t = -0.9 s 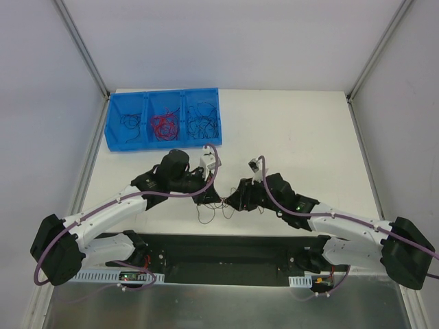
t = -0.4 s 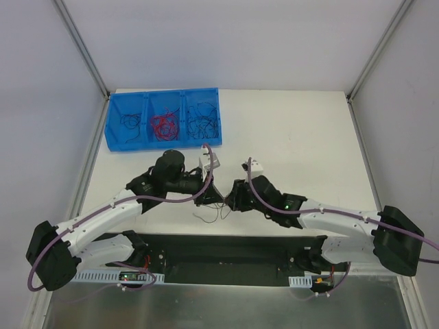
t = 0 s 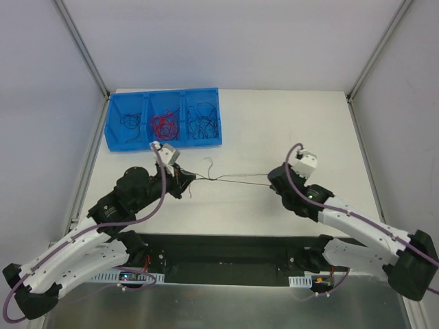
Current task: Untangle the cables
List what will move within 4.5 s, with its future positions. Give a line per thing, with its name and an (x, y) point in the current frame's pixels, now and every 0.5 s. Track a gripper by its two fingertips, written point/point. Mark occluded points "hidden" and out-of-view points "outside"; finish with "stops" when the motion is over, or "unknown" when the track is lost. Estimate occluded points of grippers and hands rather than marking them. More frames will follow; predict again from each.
thin dark cable: (218, 178) (177, 189) (195, 204) (200, 216) (200, 216) (168, 174) (136, 130) hidden hidden hidden
robot's left gripper: (195, 174)/(195, 174) (173, 168)/(174, 168) (202, 185)/(203, 185) (204, 199)/(218, 208) (218, 210)/(221, 212) (177, 160)/(178, 160) (124, 88)/(125, 88) (125, 82)/(126, 82) (123, 115)/(143, 111) (181, 126)/(202, 133)
robot's right gripper: (277, 178)/(286, 182) (302, 178)/(318, 185) (274, 185)/(291, 186) (272, 190)/(289, 190) (272, 192)/(288, 192) (273, 191)/(289, 191) (272, 192)/(288, 192) (270, 194)/(286, 194) (270, 193)/(287, 193) (291, 181)/(315, 183)

